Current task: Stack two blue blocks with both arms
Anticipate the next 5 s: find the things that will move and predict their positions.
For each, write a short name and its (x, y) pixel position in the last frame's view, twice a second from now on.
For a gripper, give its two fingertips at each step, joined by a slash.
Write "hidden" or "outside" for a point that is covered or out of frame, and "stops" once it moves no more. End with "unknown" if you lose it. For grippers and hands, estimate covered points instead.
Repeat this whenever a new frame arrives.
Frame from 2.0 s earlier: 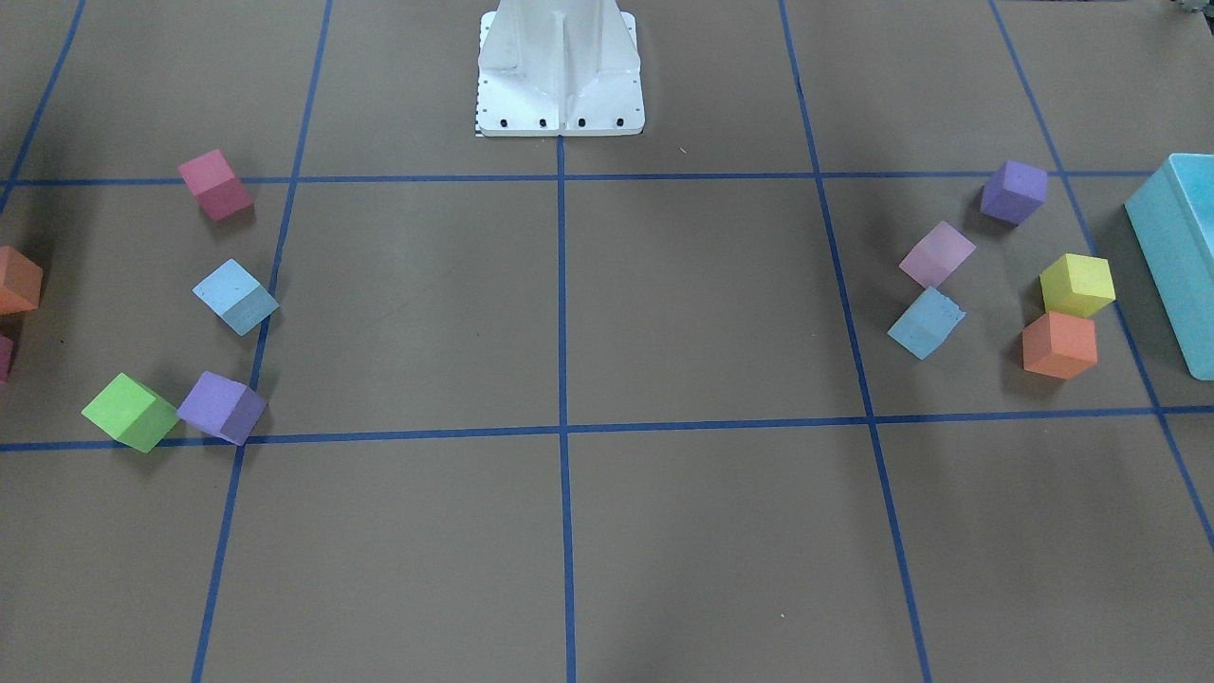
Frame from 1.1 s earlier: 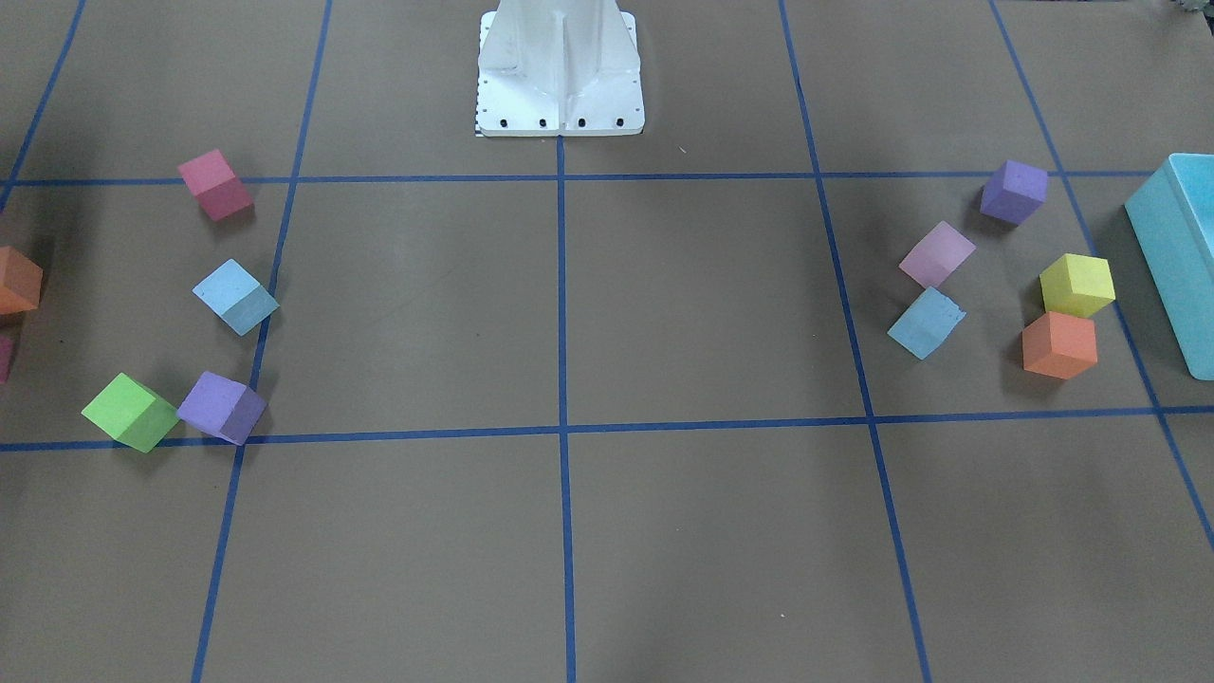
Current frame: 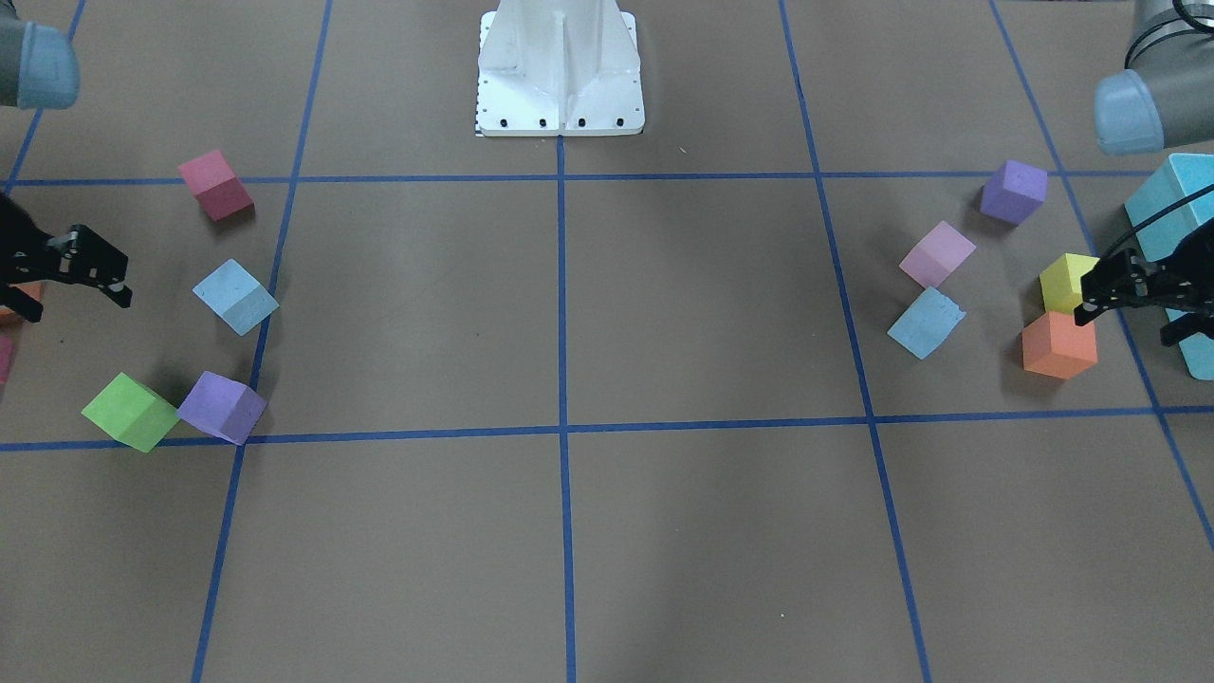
robot's left gripper: (1161, 340)/(1080, 321) (1096, 356)/(1016, 334) stops
robot's right gripper: (123, 302)/(40, 315) (230, 295)/(154, 302) (306, 279)/(235, 301) (300, 273)/(234, 309) (273, 280)/(210, 323) (254, 291)/(189, 333) (248, 288)/(183, 328) (262, 282)/(198, 320) (258, 277)/(196, 315) (265, 275)/(203, 311) (267, 275)/(206, 311)

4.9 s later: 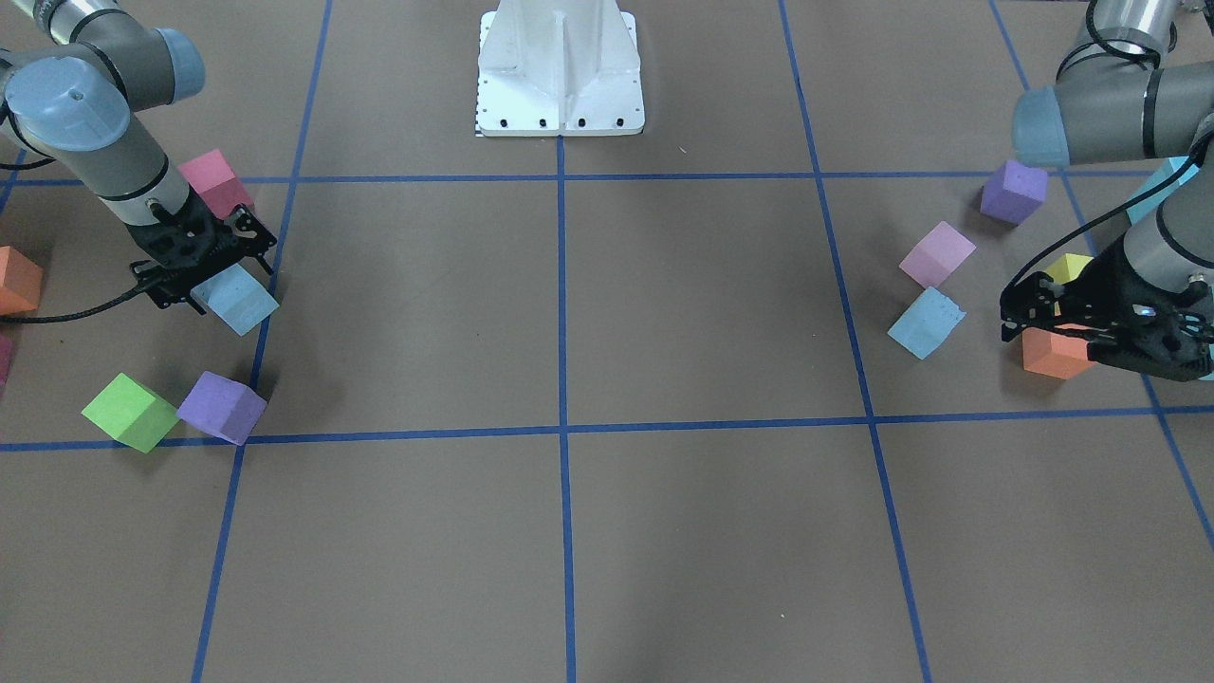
light blue block: (235, 296) (237, 296) (240, 296) (243, 296) (259, 292) (304, 279) (348, 266) (381, 257) (402, 251) (423, 250) (443, 254)
robot's left gripper: (1087, 354)/(1008, 336) (1080, 355)/(1001, 337) (1066, 353)/(989, 335) (1046, 351)/(971, 333) (1018, 351)/(946, 329) (1003, 361)/(933, 336) (977, 363)/(910, 335) (970, 345)/(907, 318) (947, 325)/(887, 297) stops
robot's right gripper: (267, 275)/(205, 311) (269, 277)/(211, 311) (269, 282)/(219, 312) (267, 285)/(228, 309) (263, 286)/(224, 309) (294, 276)/(251, 297) (372, 260)/(325, 273) (421, 247)/(374, 256) (437, 243)/(390, 252) (439, 245)/(393, 253) (466, 253)/(420, 259)

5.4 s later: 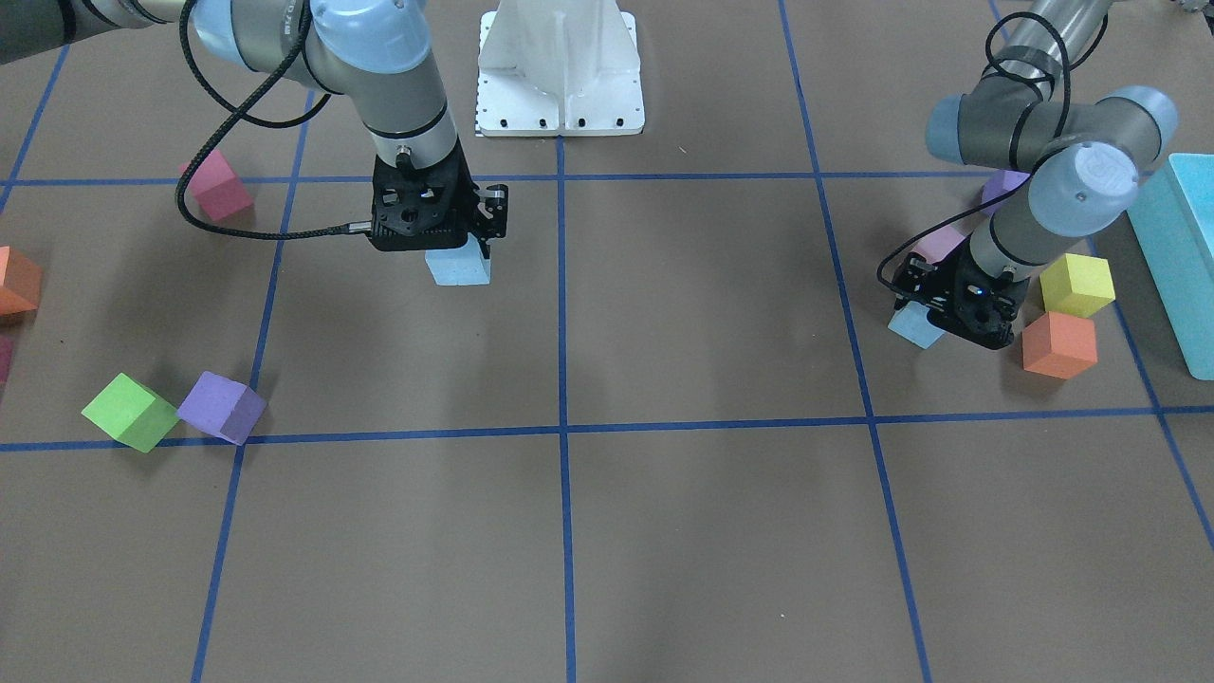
light blue block: (457, 256) (487, 256) (514, 258) (531, 265) (554, 273) (563, 277) (567, 280) stops
light blue block: (922, 317) (912, 319) (899, 319) (878, 314) (860, 309) (846, 306) (834, 305) (822, 304) (746, 295) (666, 287) (625, 281)
robot's left gripper: (950, 327)/(898, 305) (939, 329)/(903, 314) (920, 329)/(884, 317) (905, 318)/(866, 310) (882, 310)/(842, 306) (878, 309)/(838, 306) (871, 306)/(830, 304) (848, 303)/(808, 304) (773, 292)/(733, 296) (688, 285)/(648, 289) (632, 283)/(592, 287)
robot's right gripper: (484, 257)/(438, 259) (507, 258)/(462, 257) (538, 261)/(495, 261) (550, 270)/(509, 271) (574, 276)/(534, 278) (585, 282)/(545, 283) (596, 276)/(535, 278) (577, 269)/(510, 272) (481, 285)/(408, 291) (351, 311)/(271, 323) (319, 318)/(238, 331)

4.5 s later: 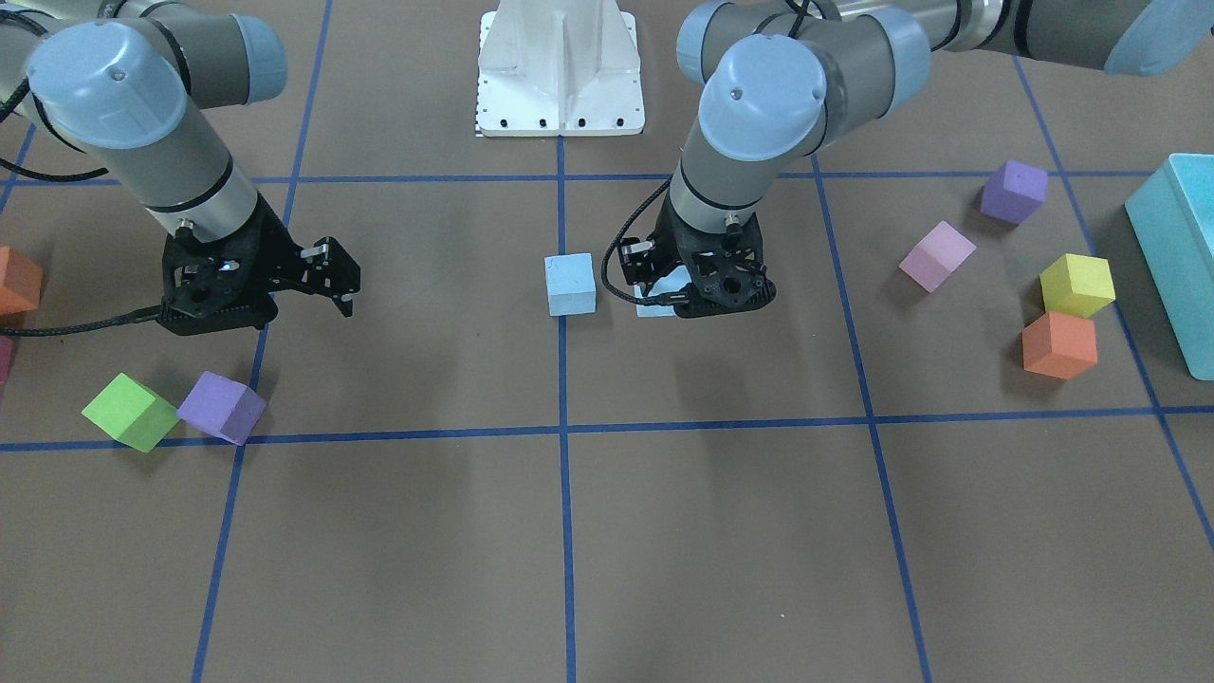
light blue block: (664, 286) (624, 281) (594, 276) (588, 275) (583, 273) stops
robot's left gripper: (686, 285)/(646, 289) (632, 283)/(591, 287) (612, 272)/(572, 277) (600, 265)/(562, 269) (597, 265)/(557, 268) (605, 267)/(552, 272) (620, 263)/(549, 266) (713, 286)/(637, 282) (901, 324)/(817, 311) (1174, 361)/(1081, 337) outside
robot's right gripper: (349, 312)/(270, 324) (319, 318)/(238, 331) (318, 318)/(237, 331) (317, 318)/(236, 331) (318, 318)/(237, 331) (318, 318)/(237, 331) (320, 318)/(239, 331) (306, 322)/(223, 340) (212, 347)/(120, 359) (39, 375)/outside outside

